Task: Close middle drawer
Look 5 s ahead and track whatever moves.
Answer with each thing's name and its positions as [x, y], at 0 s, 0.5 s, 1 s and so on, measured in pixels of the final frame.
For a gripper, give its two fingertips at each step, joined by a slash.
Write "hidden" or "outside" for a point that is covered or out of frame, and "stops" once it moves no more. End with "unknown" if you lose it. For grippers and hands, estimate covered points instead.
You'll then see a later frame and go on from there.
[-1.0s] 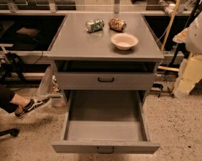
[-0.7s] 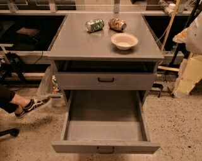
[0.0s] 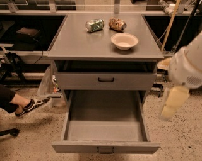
gray drawer with black handle: [105, 121] [105, 121] [105, 121] [105, 121] [105, 121] [105, 121] [105, 121] [105, 121] [105, 121] [105, 115] [105, 108]
robot gripper with yellow fingers: [157, 66]/[163, 119] [146, 95]/[152, 145] [140, 125]/[146, 160] [139, 128]/[144, 160] [139, 135]/[143, 160] [140, 143]/[143, 160] [144, 149]/[146, 160] [145, 154]/[147, 160] [142, 153]/[142, 160] [132, 142]/[131, 160] [122, 131]/[119, 158]

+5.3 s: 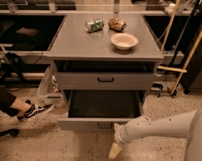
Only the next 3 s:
robot gripper with yellow fingers: [115, 124]/[111, 158] [119, 122]/[114, 154] [124, 119]/[116, 150] [128, 114]/[119, 143] [126, 106]/[119, 132] [126, 107]/[120, 135] [128, 110]/[122, 140]

